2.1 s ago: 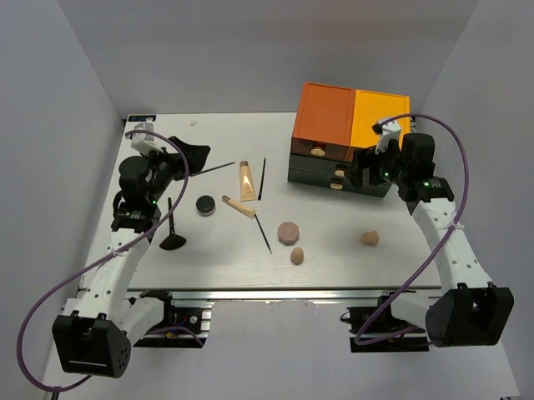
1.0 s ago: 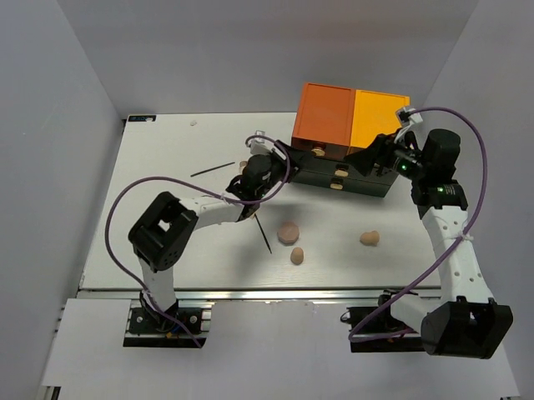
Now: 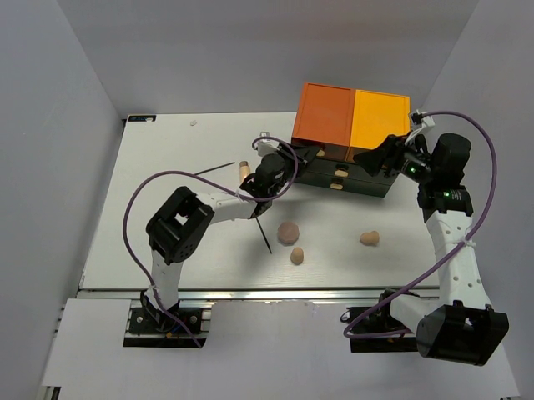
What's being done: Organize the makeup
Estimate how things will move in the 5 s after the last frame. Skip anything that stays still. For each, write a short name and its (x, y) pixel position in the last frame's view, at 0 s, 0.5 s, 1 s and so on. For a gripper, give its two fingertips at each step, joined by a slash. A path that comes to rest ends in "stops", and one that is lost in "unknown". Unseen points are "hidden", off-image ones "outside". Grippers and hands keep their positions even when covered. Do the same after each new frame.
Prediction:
gourd-shaped beige makeup sponge: (370, 238) (370, 238) (370, 238) hidden hidden hidden (325, 185) (312, 170) (323, 172) (325, 178) (325, 178)
egg-shaped beige makeup sponge: (297, 256) (297, 256) (297, 256) (297, 256) (297, 256) (297, 256) (297, 256) (297, 256) hidden (300, 237) (314, 147)
small clear drawer with gold knob: (320, 145) (316, 165) (315, 172) stops
robot's left gripper: (315, 153)/(318, 148) (308, 180)/(311, 175) (302, 191)/(313, 178) (266, 184)/(281, 175) (221, 193)/(243, 185) (245, 202)/(254, 202) (257, 221)/(275, 229) (280, 241)/(298, 254) (300, 245)/(310, 253) (301, 250)/(302, 251) (306, 119)/(307, 119)
robot's right gripper: (355, 155)/(368, 152) (344, 186)/(358, 170) (347, 211)/(356, 187) (365, 259)/(367, 234) (371, 248)/(373, 225) (372, 230)/(372, 230) (317, 180)/(317, 179) (308, 169)/(317, 153) (328, 149)/(343, 133) (333, 156)/(347, 141) (355, 149)/(355, 149)

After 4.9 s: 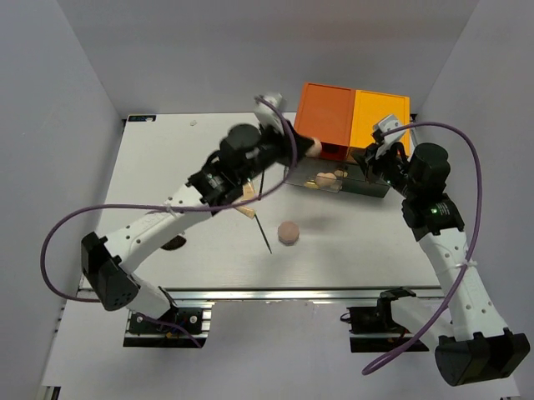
gourd-shaped beige makeup sponge: (325, 178) (325, 178) (326, 175) (326, 156) (329, 149) stops
egg-shaped beige makeup sponge: (314, 147) (314, 150) (300, 164) (307, 149) (309, 144) stops
small clear drawer with gold knob: (315, 172) (315, 172) (315, 169) (318, 151) (319, 145) (320, 145) (320, 145) (320, 145) (319, 145) (315, 144) (315, 144)
small clear drawer with gold knob: (376, 154) (376, 154) (376, 154) (376, 154) (376, 154) (376, 154) (376, 158) (375, 161) (373, 174) (369, 179) (369, 179)
robot's left gripper: (313, 141)/(314, 141) (311, 145)/(321, 146) (298, 134)/(299, 134) (251, 194)/(266, 189) (263, 189)/(278, 183) (266, 191)/(281, 185) (264, 199)/(279, 193) (263, 201)/(278, 194) (257, 200)/(273, 194) (251, 193)/(264, 187) (239, 198)/(255, 190)
robot's right gripper: (352, 151)/(352, 151) (338, 171)/(358, 152) (326, 200)/(326, 200) (335, 165)/(335, 165) (333, 157)/(341, 151) (364, 178)/(384, 184) (363, 162)/(380, 172) (367, 157)/(377, 163) (365, 183)/(375, 188) (336, 209)/(350, 202) (311, 254)/(314, 232)

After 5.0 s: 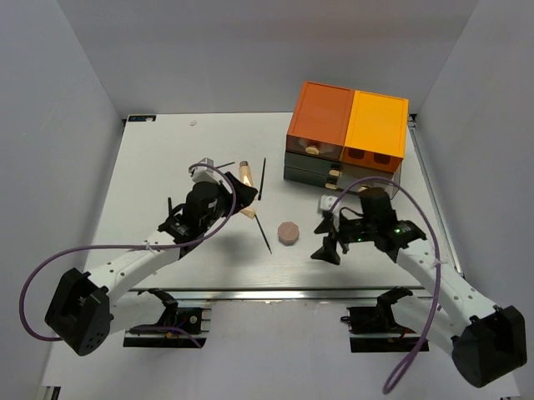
pink octagonal compact: (288, 233) (288, 233) (288, 233) (286, 197) (344, 137) (357, 168) (359, 169) (357, 170) (355, 174) stops
round black-lidded powder jar: hidden hidden hidden (205, 205) (205, 205) (205, 205) (205, 205) (205, 205) (208, 205) (245, 174) (342, 144)
robot's left gripper: (239, 198)/(255, 190) (219, 212)/(238, 200) (210, 219)/(230, 206) (204, 218)/(216, 209) (186, 206)/(210, 196) (186, 207)/(210, 199) (191, 209)/(215, 202) (195, 210)/(219, 204) (198, 206)/(218, 202) (223, 185)/(240, 181) (342, 133)/(356, 134)
robot's right gripper: (311, 254)/(314, 232) (292, 247)/(298, 225) (282, 242)/(286, 224) (277, 230)/(279, 209) (332, 139)/(352, 127) (342, 166)/(362, 155) (346, 169)/(366, 158) (347, 167)/(368, 157) (347, 155)/(372, 142) (371, 141)/(372, 140) (399, 129)/(399, 129)

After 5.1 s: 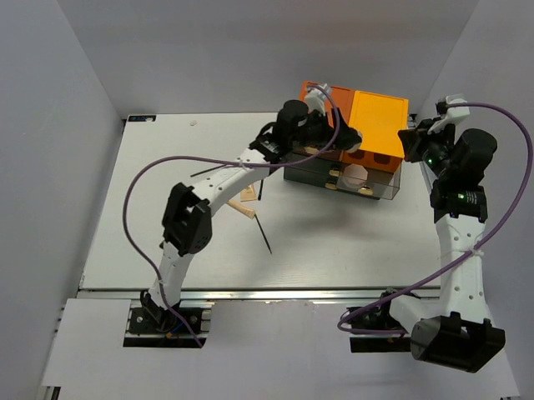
pink octagonal compact: (355, 175) (355, 175) (355, 175) (355, 174) (356, 162) (357, 155) stops
round black-lidded powder jar: (353, 141) (362, 161) (378, 177) hidden hidden hidden hidden hidden hidden hidden hidden
small clear drawer with gold knob: (369, 179) (369, 179) (369, 179) (369, 178) (370, 163) (371, 155) stops
wide clear drawer with gold knob: (336, 168) (336, 168) (336, 168) (336, 168) (336, 168) (336, 167) (337, 167) (339, 166) (333, 182) (331, 189) (331, 189)
robot's left gripper: (347, 139)/(361, 140) (356, 157)/(371, 159) (357, 138)/(357, 138) (262, 153)/(267, 152) (270, 179)/(284, 171) (325, 185)/(336, 176) (333, 180)/(342, 171) (335, 172)/(338, 166) (328, 194)/(330, 188) (319, 209)/(329, 193) (293, 200)/(304, 183)
robot's right gripper: (400, 130)/(400, 130) (388, 144)/(395, 142) (372, 161)/(379, 154) (361, 196)/(361, 196) (367, 176)/(367, 176) (363, 169)/(363, 169) (359, 177)/(365, 169) (358, 176)/(364, 169) (358, 176)/(364, 168) (350, 182)/(360, 170) (333, 193)/(337, 180)

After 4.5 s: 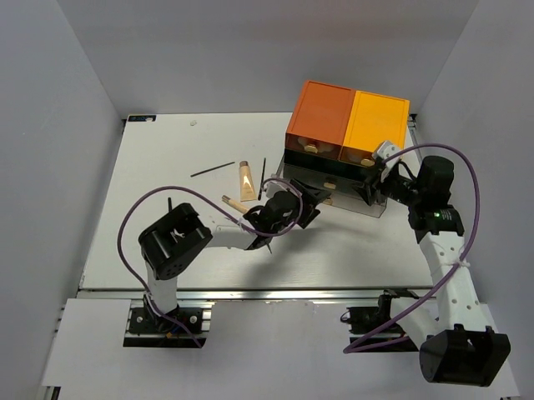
thin black makeup brush: (263, 233) (263, 233) (263, 233) (264, 233) (268, 233) (270, 232) (272, 232) (274, 216) (272, 184) (318, 159) (320, 181)
robot's left gripper: (319, 209)/(329, 193) (289, 199)/(299, 182) (200, 199)/(214, 186) (170, 208)/(197, 195) (169, 208)/(198, 197) (176, 207)/(205, 196) (186, 208)/(213, 196) (185, 206)/(212, 194) (194, 199)/(221, 187) (200, 184)/(222, 169) (211, 178)/(226, 158)
robot's right gripper: (349, 183)/(360, 170) (328, 196)/(332, 184) (264, 248)/(268, 234) (252, 233)/(260, 224) (261, 227)/(267, 221) (261, 227)/(266, 223) (266, 227)/(266, 227) (272, 221)/(272, 221) (267, 174)/(267, 174) (316, 160)/(316, 160) (317, 178)/(321, 165)

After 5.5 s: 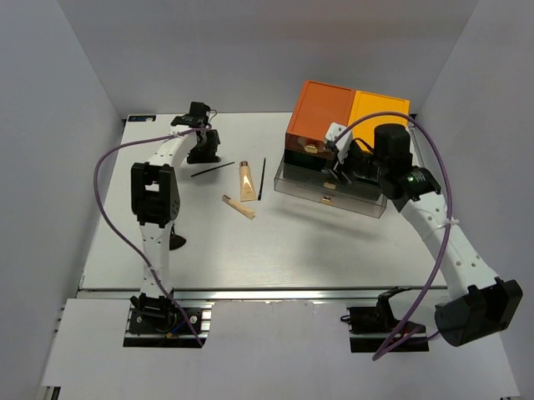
slim dark eyeliner brush: (213, 169) (213, 169) (213, 169) (213, 169) (213, 169) (213, 169) (215, 175) (218, 185) (219, 188) (218, 184) (215, 175)
robot's left gripper: (218, 161)/(218, 146) (216, 181)/(215, 168) (212, 178)/(211, 172) (213, 189)/(212, 181) (213, 176)/(211, 162) (212, 182)/(210, 171) (213, 183)/(212, 176) (211, 191)/(211, 186) (211, 193)/(211, 193) (207, 183)/(207, 182) (204, 176)/(204, 176)
robot's right gripper: (322, 169)/(329, 155) (328, 171)/(336, 159) (330, 170)/(338, 158) (332, 168)/(340, 156) (333, 173)/(341, 161) (337, 169)/(345, 157) (338, 167)/(346, 155) stops

